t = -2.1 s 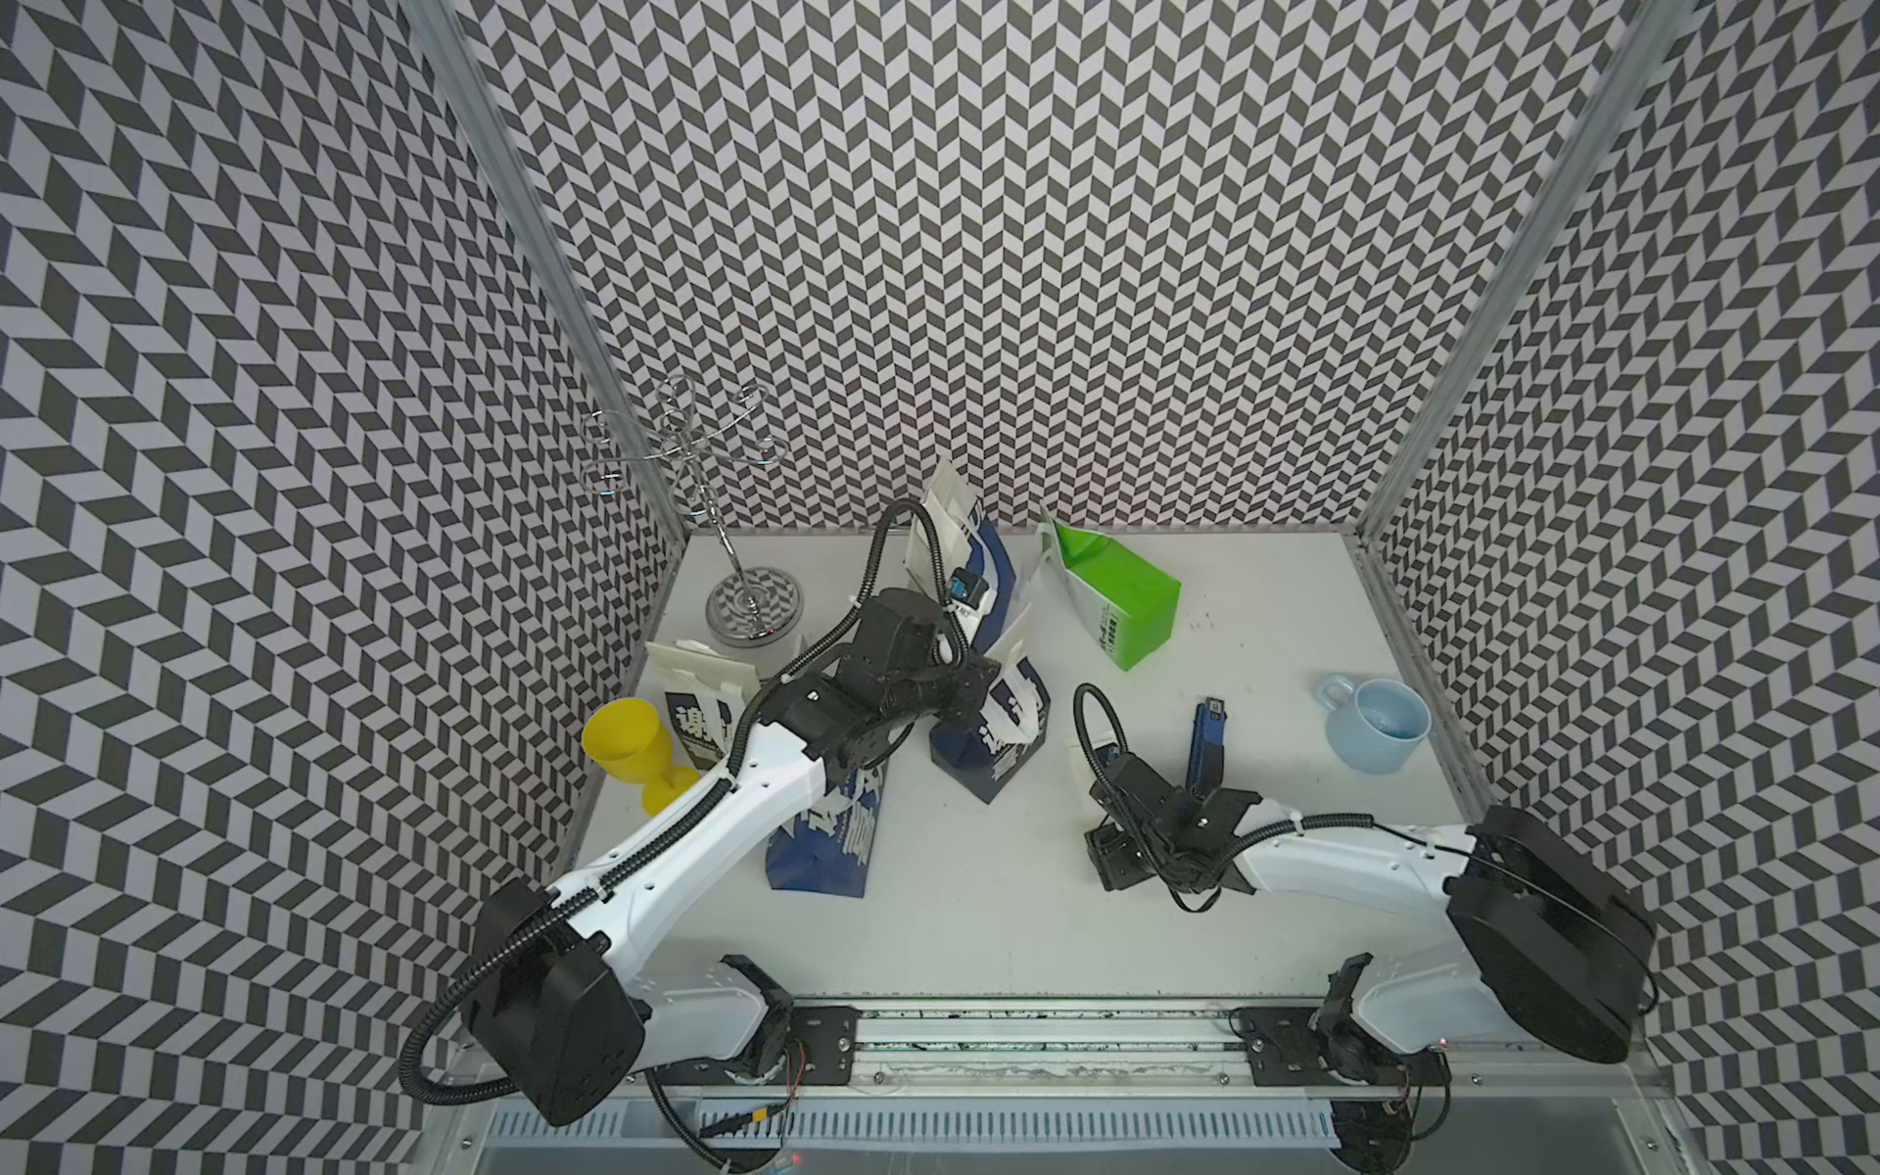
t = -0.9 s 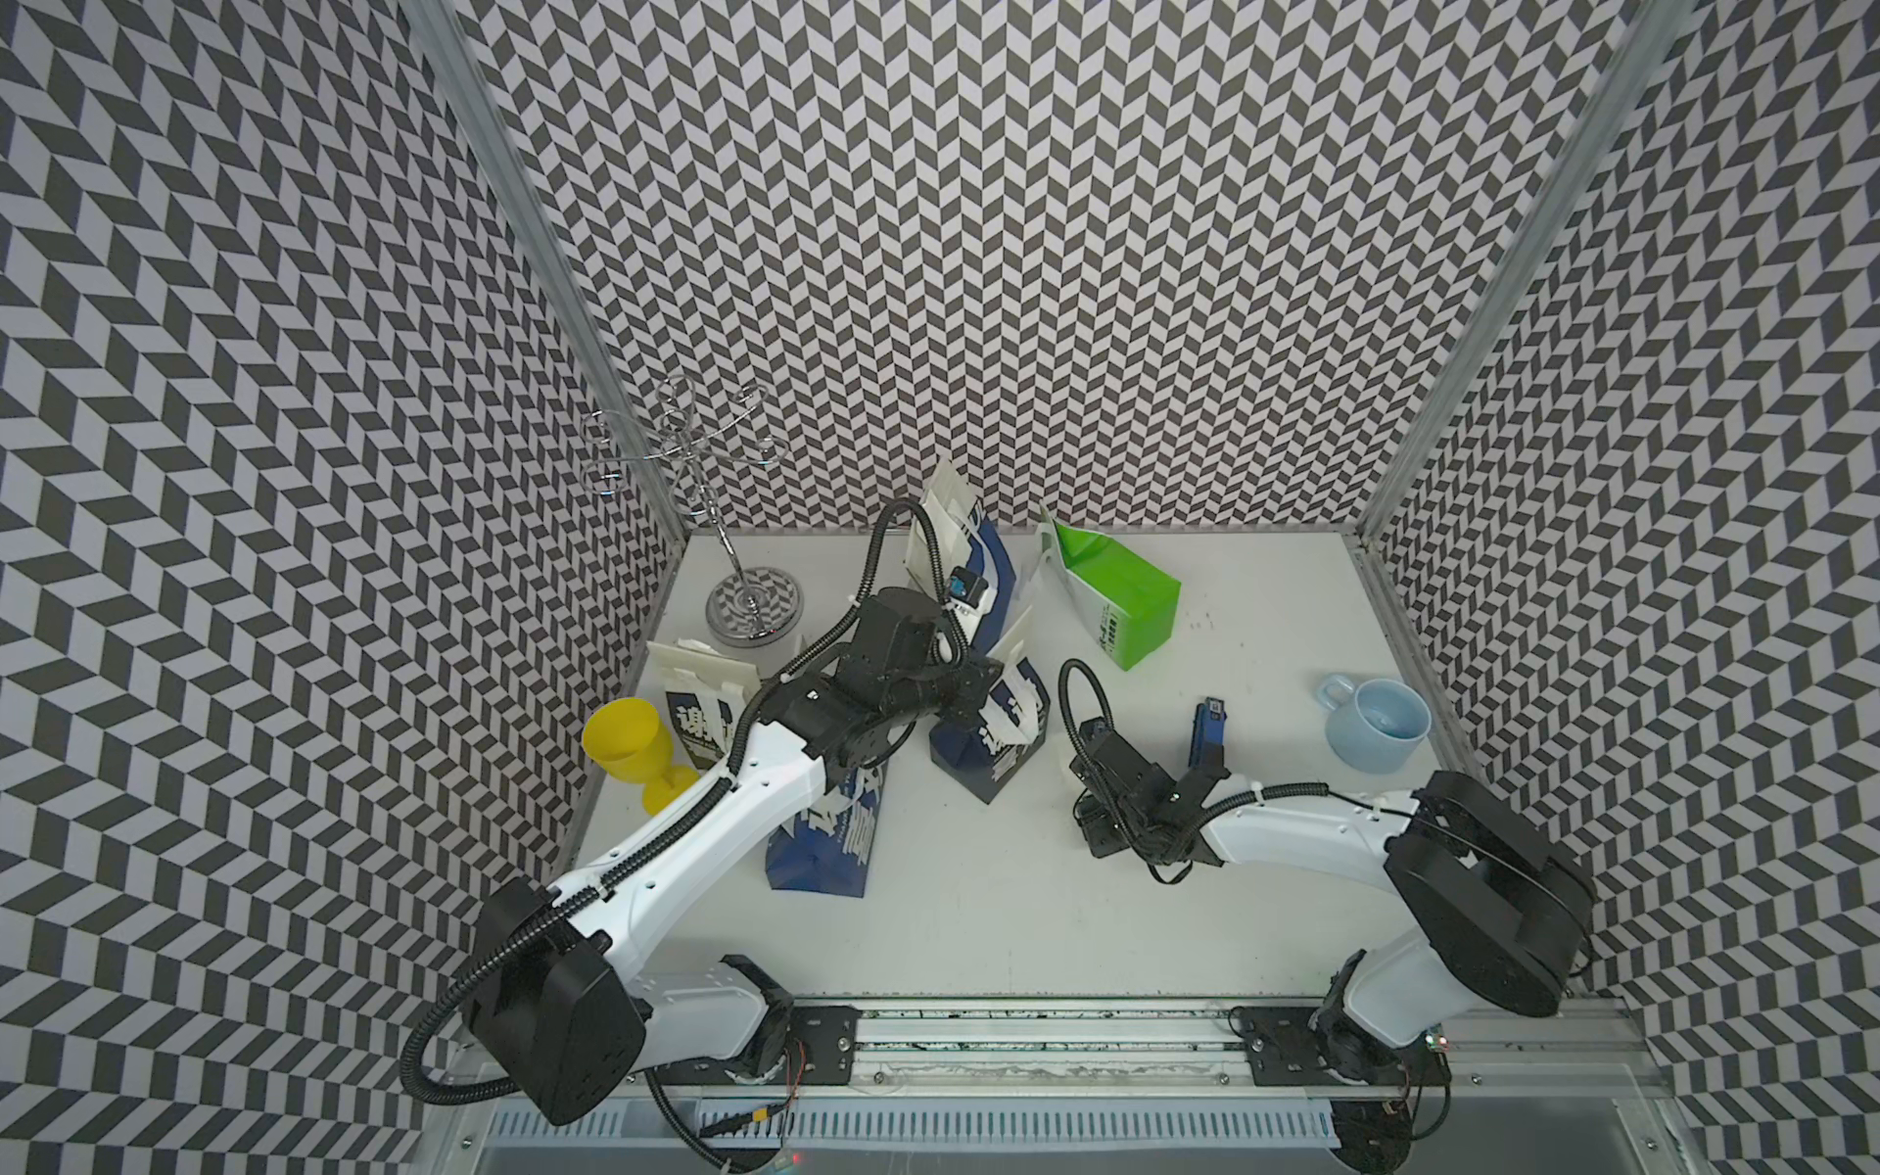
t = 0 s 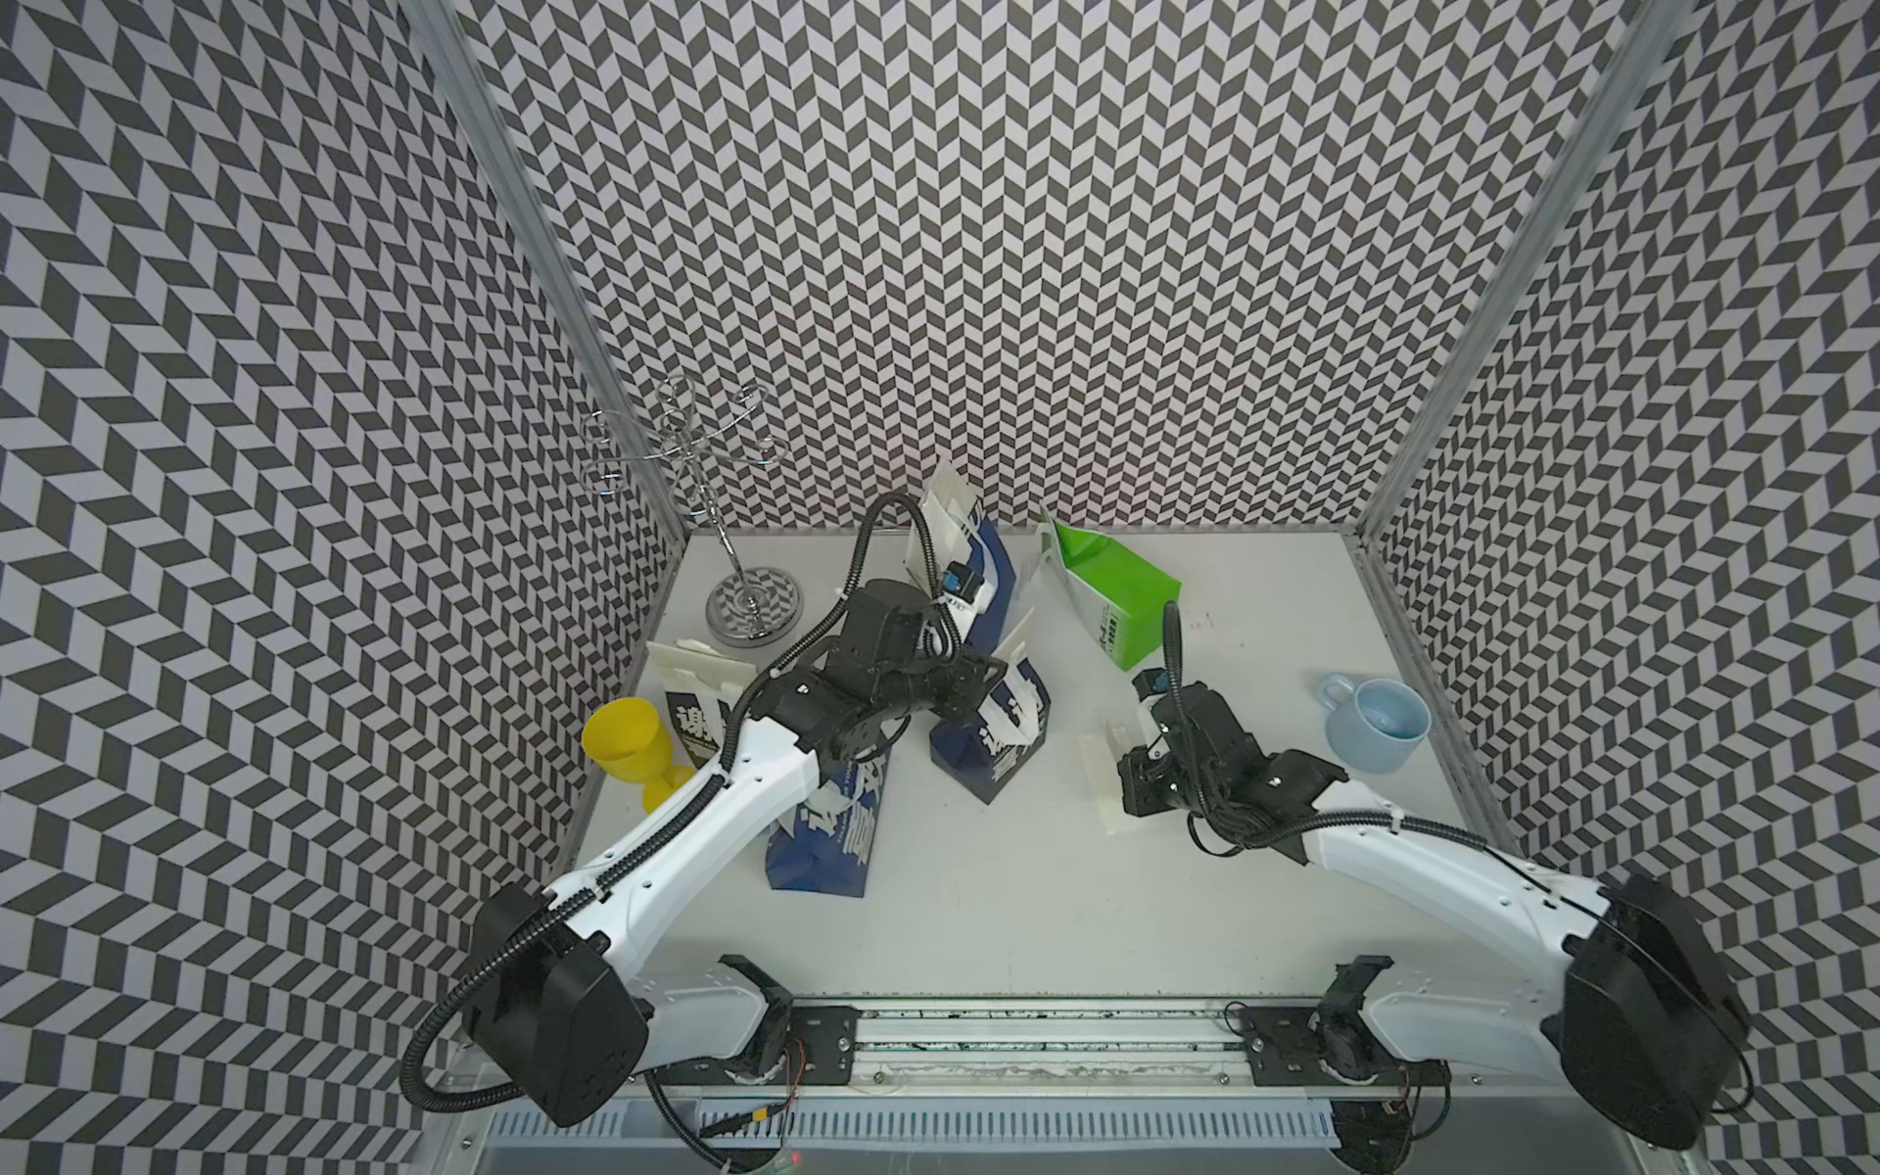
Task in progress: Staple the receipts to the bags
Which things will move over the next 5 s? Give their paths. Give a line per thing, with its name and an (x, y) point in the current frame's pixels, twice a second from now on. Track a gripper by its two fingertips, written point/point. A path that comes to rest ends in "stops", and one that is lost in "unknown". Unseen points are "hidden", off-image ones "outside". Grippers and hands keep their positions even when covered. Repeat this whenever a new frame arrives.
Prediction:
white paper receipt: (1122, 775) (1134, 787) (1124, 785) (1114, 783) (1106, 781) (1104, 783) (1092, 783) (1082, 785) stops
robot's left gripper: (981, 656)/(1003, 668) (963, 636)/(994, 652) stops
robot's right gripper: (1117, 767)/(1117, 767) (1090, 698)/(1090, 698) (1121, 816)/(1176, 806) (1148, 805)/(1177, 802) (1145, 804)/(1172, 802) (1115, 807)/(1170, 797) (1116, 806)/(1151, 798) (1120, 803)/(1129, 801) (1097, 836)/(1121, 823) (1082, 845)/(1103, 831) (1093, 832)/(1094, 831)

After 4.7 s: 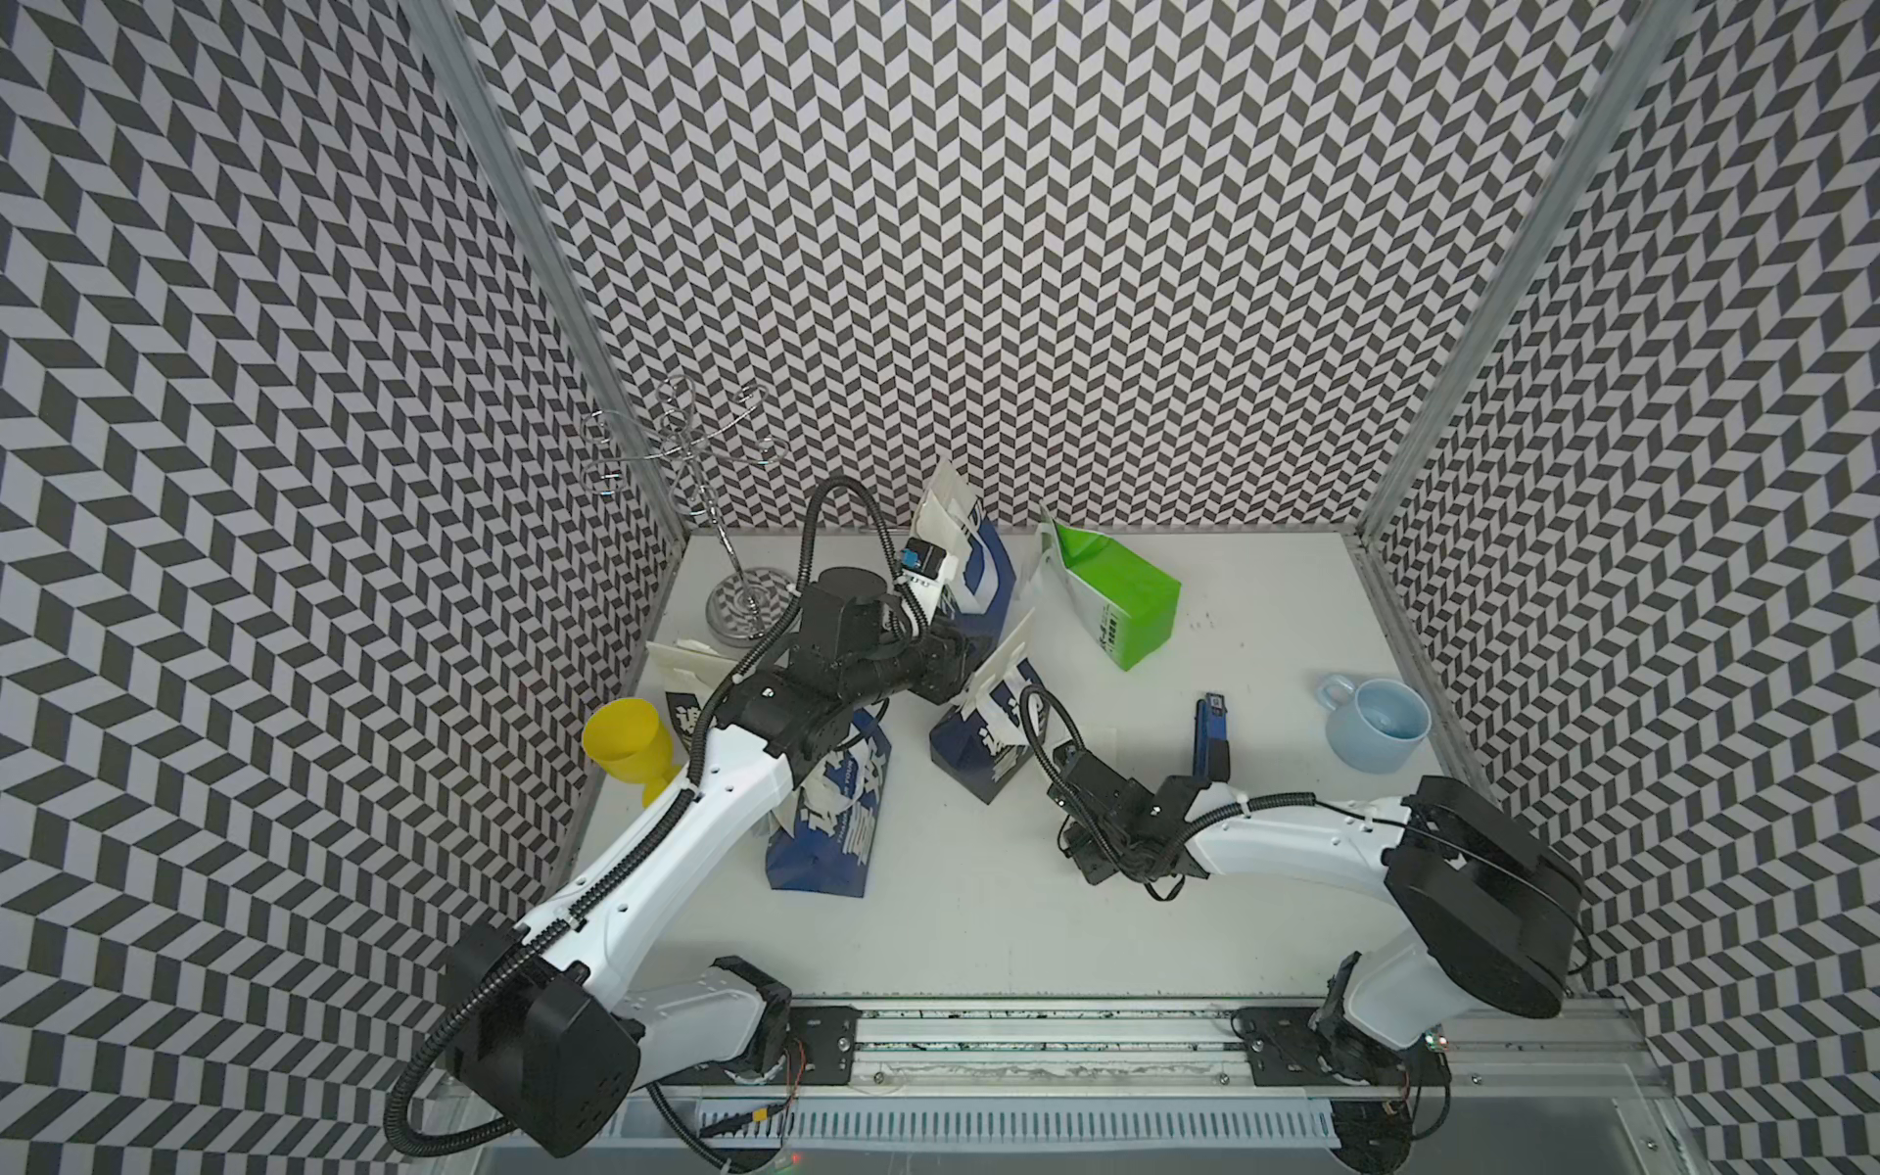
white paper receipt: (1072, 796) (1075, 793) (1085, 755) (1076, 756) (1066, 808) (1066, 810) (1061, 811) (1061, 808) (1073, 780) (1061, 759) (1054, 746)
robot's left gripper: (958, 626)/(990, 640) (958, 626)/(990, 640) (957, 623)/(990, 639) (945, 609)/(985, 637) (904, 597)/(951, 612) (846, 600)/(895, 598) (841, 600)/(892, 597) (850, 600)/(900, 599) (915, 613)/(957, 629) (1004, 657)/(1031, 698) (1028, 671)/(1045, 704)
robot's right gripper: (1085, 838)/(1099, 829) (1088, 825)/(1089, 824) (1090, 748)/(1090, 747) (1059, 692)/(1059, 691) (1052, 788)/(1071, 778) (1022, 794)/(1073, 766) (1016, 796)/(1061, 768) (1034, 784)/(1045, 777) (1053, 744)/(1054, 744) (1029, 698)/(1029, 698) (1020, 711)/(1020, 711)

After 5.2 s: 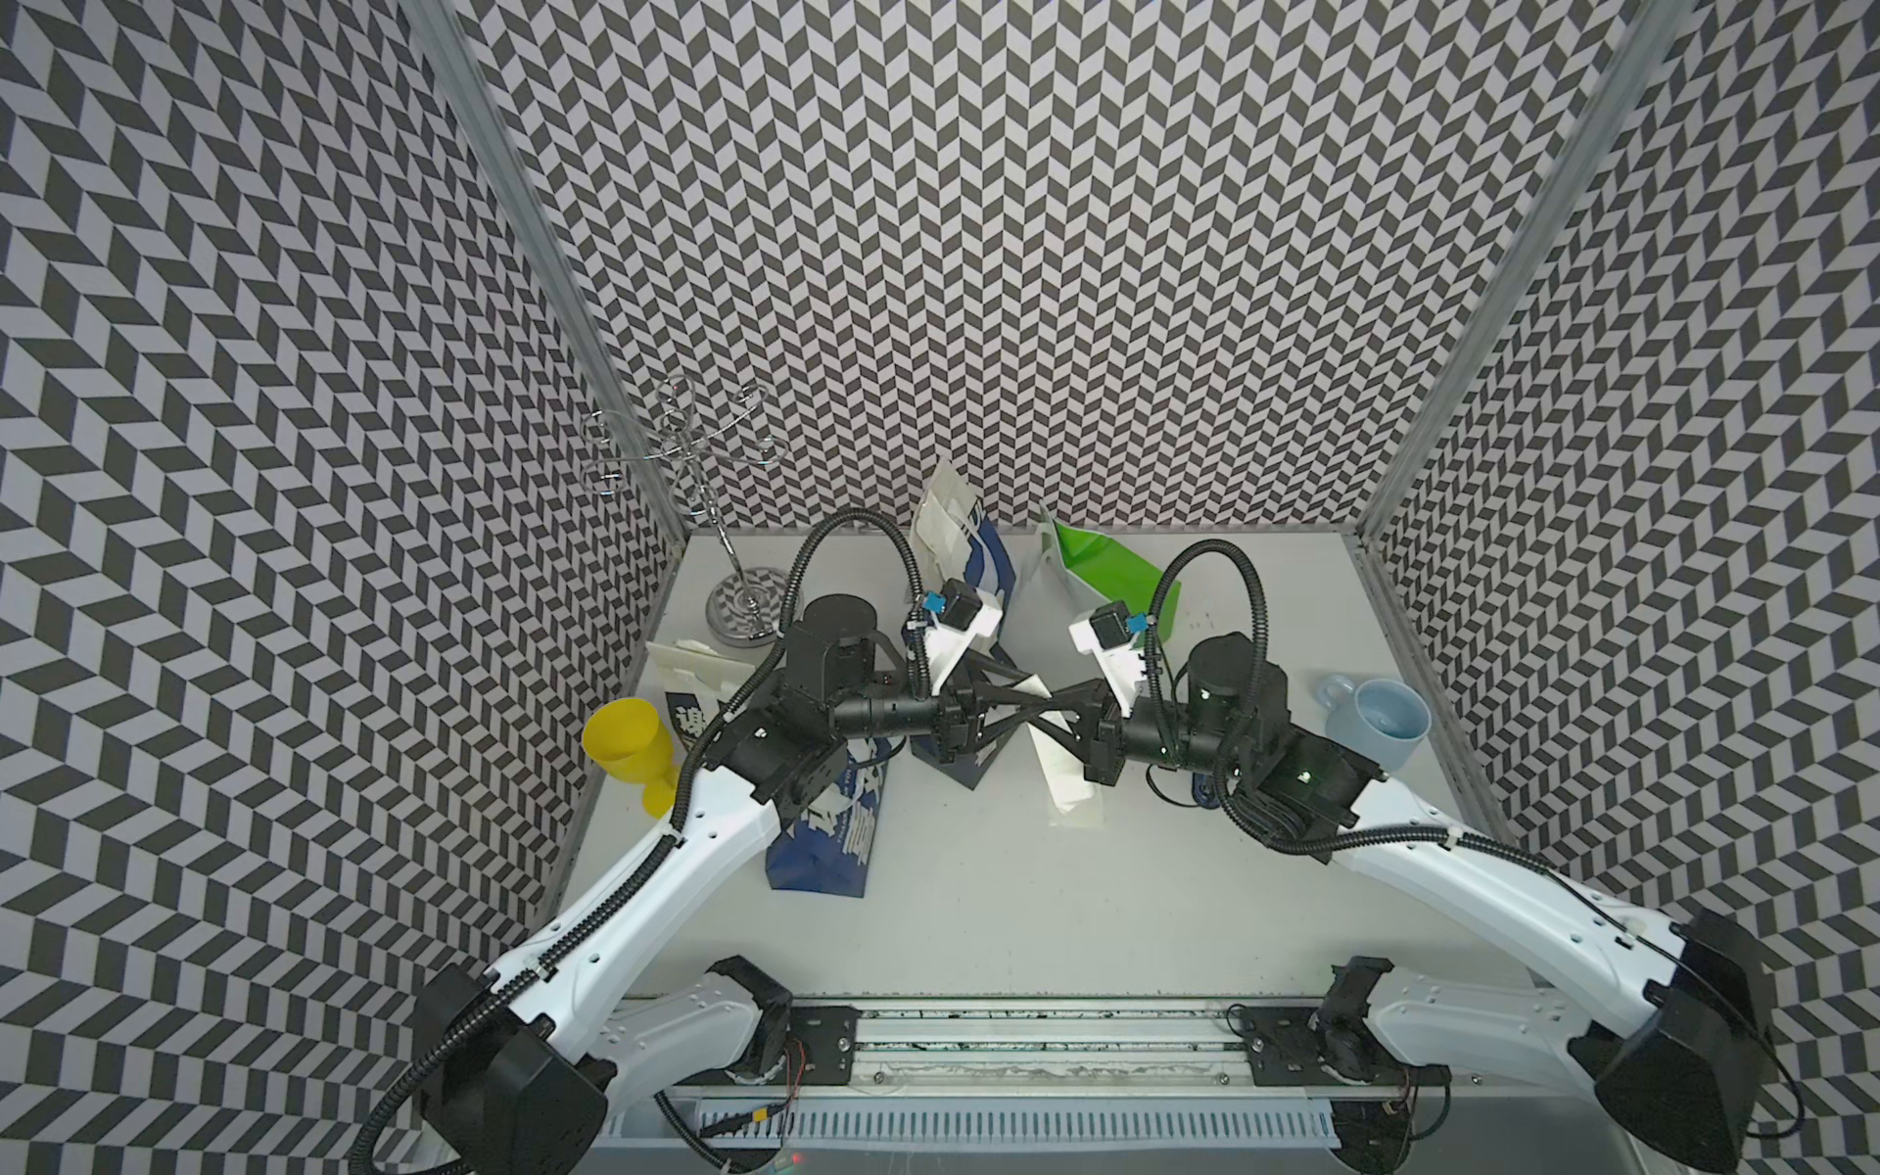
white paper receipt: (1054, 746) (1057, 740) (1043, 724) (1042, 811) (1036, 848) (1037, 846) (1045, 816) (1031, 798) (1005, 747) (996, 689) (996, 672)
robot's left gripper: (1033, 681)/(1044, 704) (1033, 686)/(1034, 687) (1013, 687)/(1013, 688) (1010, 765)/(1010, 766) (995, 804)/(995, 805) (993, 794)/(993, 796) (997, 776)/(997, 777) (1001, 763)/(1001, 765) (971, 641)/(993, 752) (929, 582)/(971, 635) (914, 592)/(945, 611)
robot's right gripper: (1020, 710)/(1020, 710) (1021, 705)/(1023, 702) (1088, 677)/(1112, 642) (1090, 793)/(1076, 740) (1094, 840)/(1063, 782) (1077, 856)/(1044, 808) (1088, 863)/(1053, 817) (1067, 826)/(1066, 824) (1053, 787)/(1053, 787) (1024, 698)/(1024, 698) (1027, 672)/(1027, 672)

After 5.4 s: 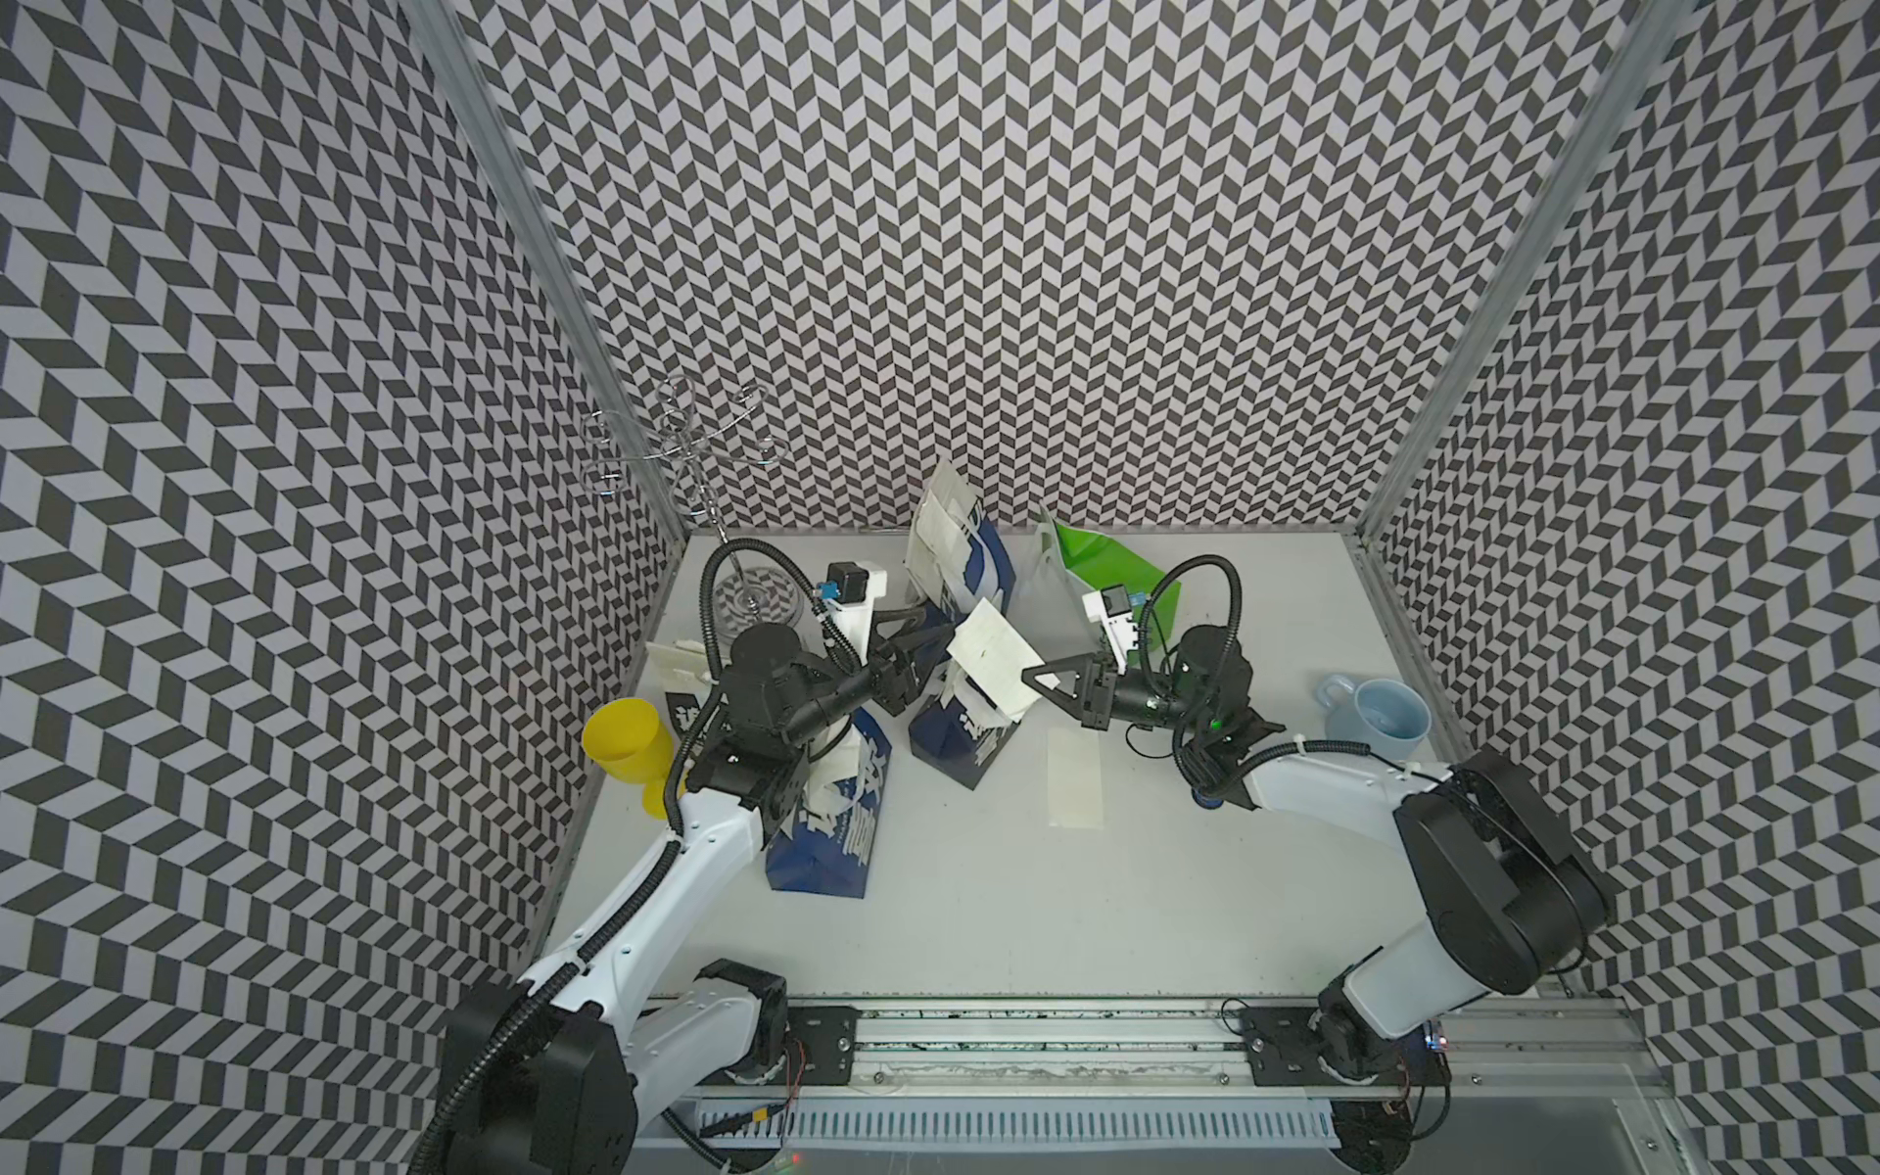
blue and white bag: (967, 708) (967, 708) (967, 708) (967, 708) (967, 708) (968, 711) (978, 714) (990, 726) (999, 740) (1005, 742) (1022, 749)
white paper receipt: (996, 658) (999, 658) (1002, 661) (1000, 661) (999, 664) (997, 662) (1002, 667) (1016, 681) (1025, 693) (1030, 695) (1046, 702)
blue stapler: (1210, 749) hidden hidden hidden hidden hidden (1210, 749) (1207, 749) (1198, 761) (1128, 637) (1031, 567)
robot's left gripper: (926, 613)/(952, 629) (942, 623)/(973, 644) (943, 622)/(983, 649) (953, 622)/(993, 653) (953, 628)/(990, 653) (965, 638)/(974, 643) (985, 640)/(987, 641) (1003, 654)/(1004, 656) (1004, 666)/(1006, 667) (1013, 668)/(1014, 670) (1024, 667)/(1026, 668)
robot's right gripper: (1021, 675)/(1021, 675) (1019, 677)/(1019, 677) (1016, 674)/(1016, 674) (1016, 671)/(1016, 671) (1015, 678)/(1015, 678) (1015, 677)/(1015, 677) (1079, 628)/(1107, 634) (1200, 711)/(1250, 728) (1193, 738)/(1210, 744) (1119, 579)/(1130, 582) (1028, 551)/(1039, 552)

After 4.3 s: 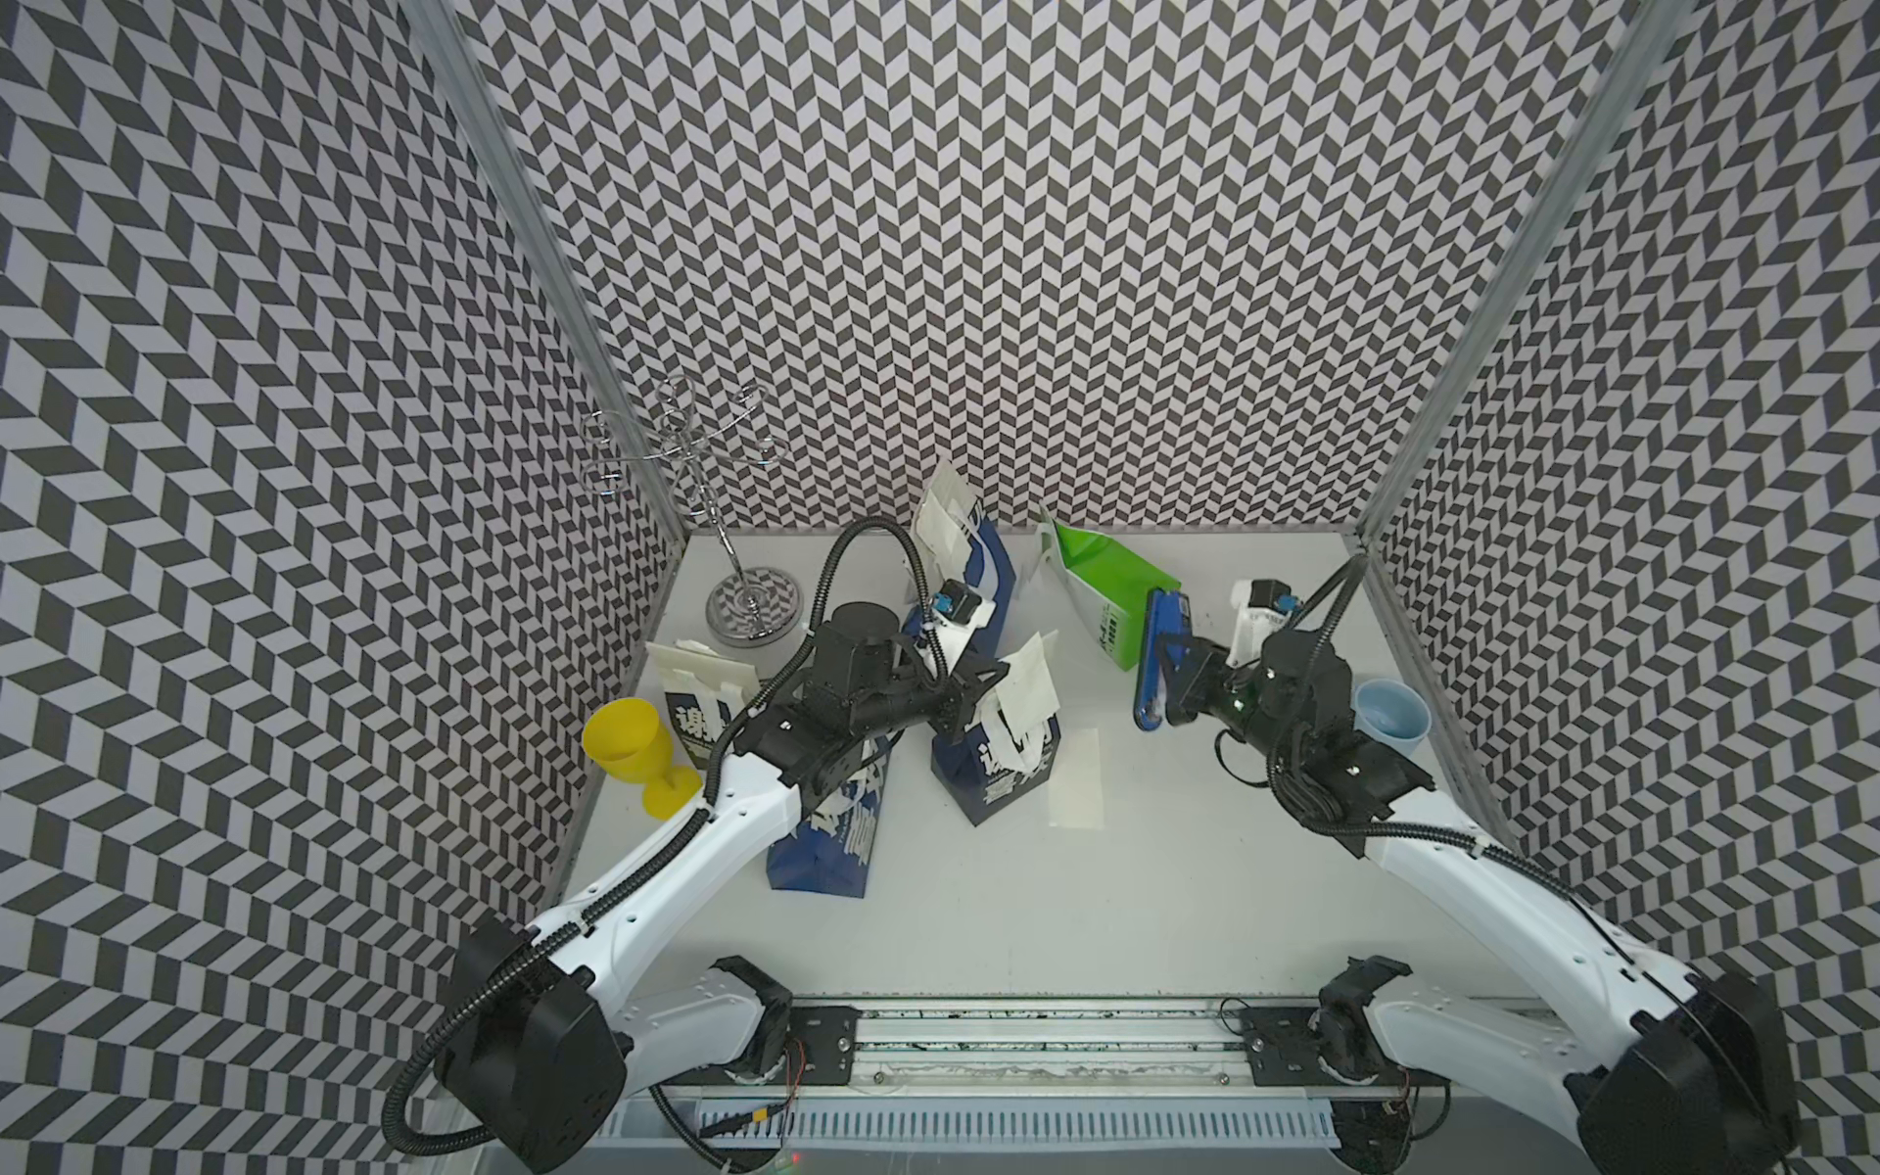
blue and white bag: (999, 740) (1016, 747) (1022, 749) (1022, 749) (1024, 749) (1027, 749) (1028, 749) (1028, 749) (1028, 749) (1051, 764) (1034, 769)
white paper receipt: (1025, 693) (1041, 700) (1044, 704) (1043, 707) (1045, 708) (1050, 708) (1052, 708) (1052, 708) (1052, 710) (1048, 716) (1031, 742)
blue stapler: (1160, 661) (1063, 590) (1025, 583) (1032, 590) (1047, 592) (1054, 587) (1054, 585) (1052, 585) (1052, 591) (1046, 624) (1049, 684)
robot's right gripper: (1155, 638)/(1169, 642) (1038, 543)/(1048, 544) (1016, 572)/(1031, 572) (1027, 583)/(1044, 581) (1040, 585)/(1059, 583) (1049, 583)/(1068, 579) (1043, 580)/(1061, 575) (1041, 581)/(1060, 577) (1033, 588)/(1052, 584) (1035, 626)/(1053, 620) (1018, 661)/(1049, 641)

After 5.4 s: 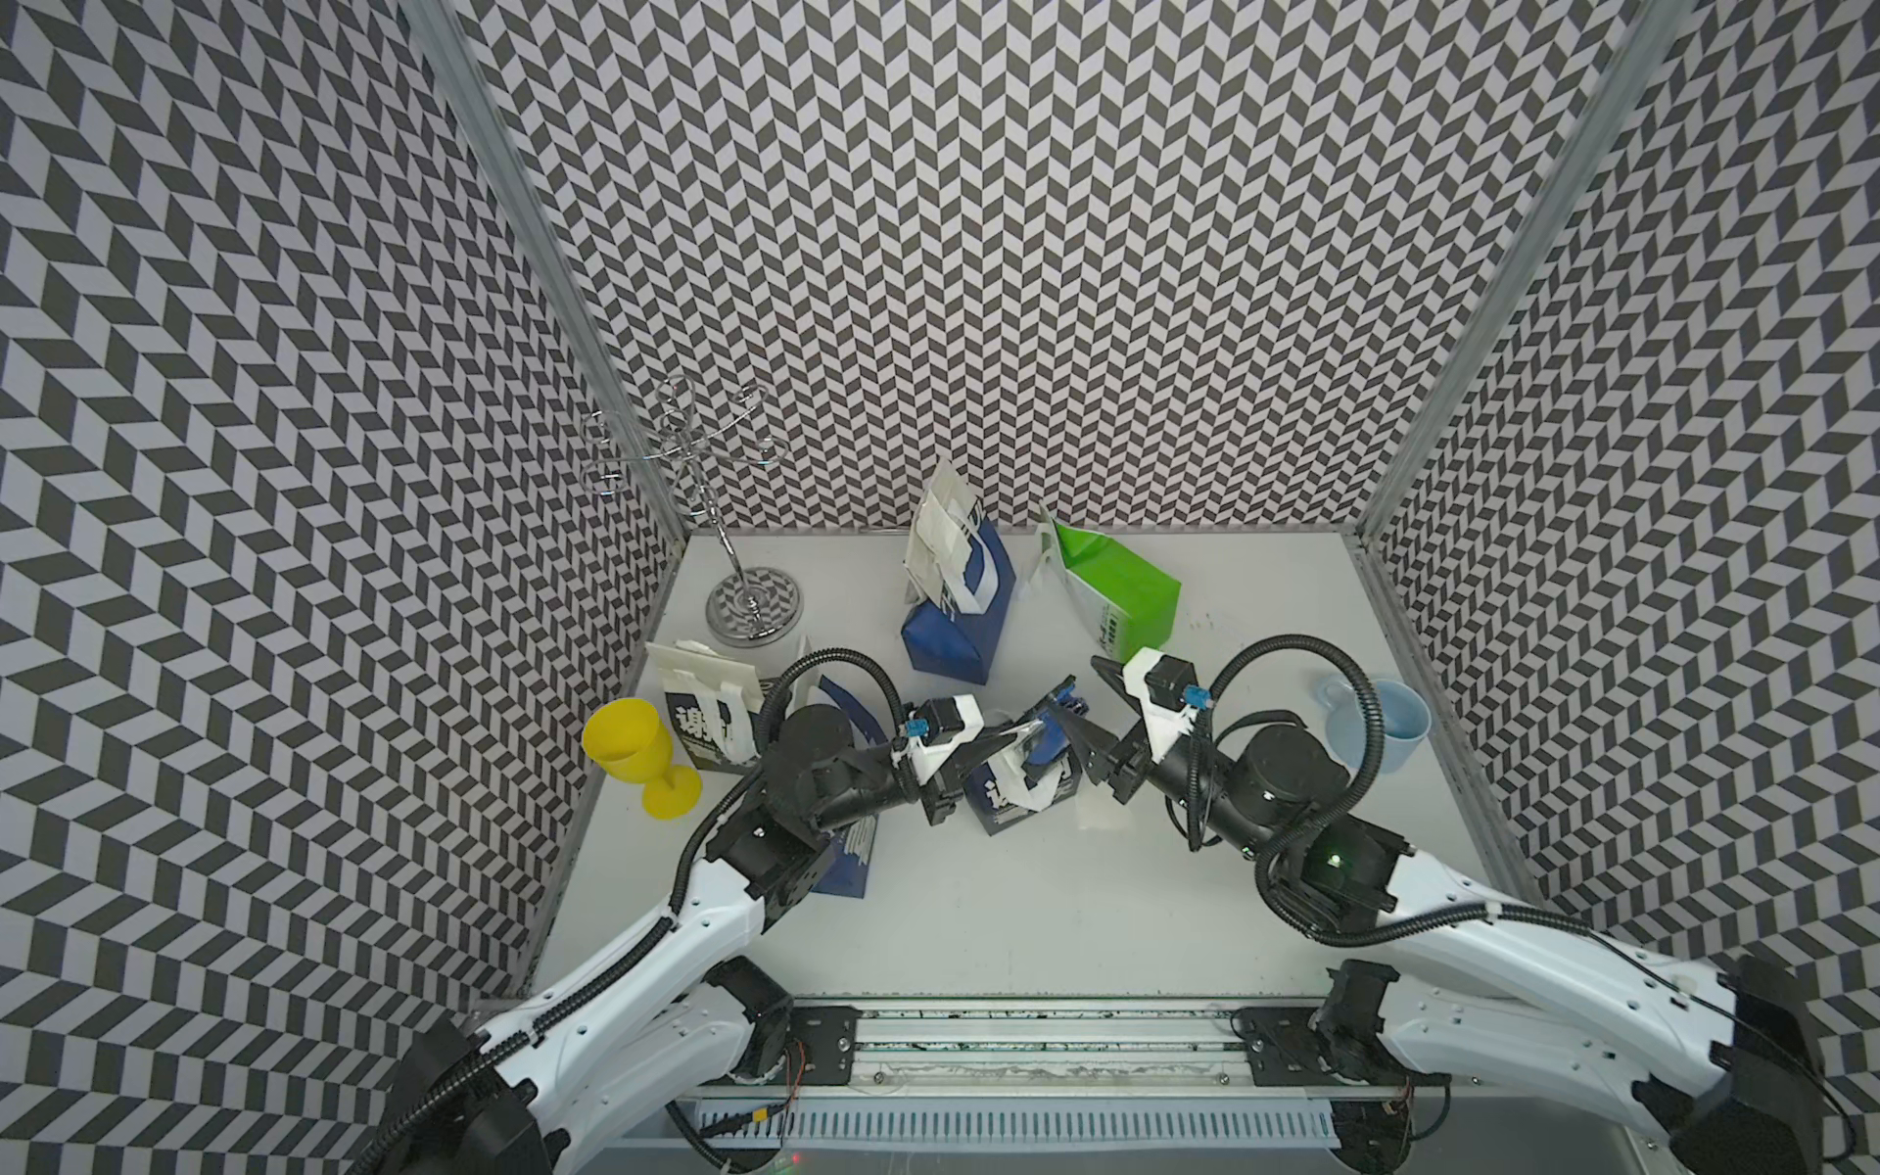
blue and white bag: (1022, 773) (1022, 793) (1020, 820) (1008, 811) (989, 720) (1016, 737) (1016, 738) (953, 642) (866, 541) (865, 594) (864, 626)
white paper receipt: (1019, 761) (1016, 778) (1015, 802) (1007, 793) (996, 709) (1014, 714) (1003, 702) (918, 605) (815, 513) (840, 549) (855, 570)
blue stapler: (1052, 728) (1054, 767) (1059, 789) (1046, 763) (1030, 676) (1052, 679) (1106, 626) (1184, 588) (1170, 630) (1181, 677) (1187, 705)
robot's left gripper: (1012, 730)/(1013, 732) (1011, 751)/(1011, 754) (1017, 769)/(1017, 773) (1016, 761)/(1016, 764) (982, 674)/(983, 676) (1007, 681)/(1009, 684) (1005, 682)/(1006, 684) (898, 625)/(901, 626) (703, 486)/(707, 486) (775, 533)/(778, 532) (823, 552)/(864, 552)
robot's right gripper: (1053, 701)/(1091, 661) (1081, 801)/(1114, 716) (1038, 848)/(1045, 768) (1022, 816)/(1028, 768) (1073, 731)/(1114, 677) (1030, 713)/(1048, 692) (1054, 673)/(1068, 664) (1194, 617)/(1210, 618) (1139, 648)/(1154, 644) (1148, 673)/(1163, 671) (1210, 720)/(1225, 724)

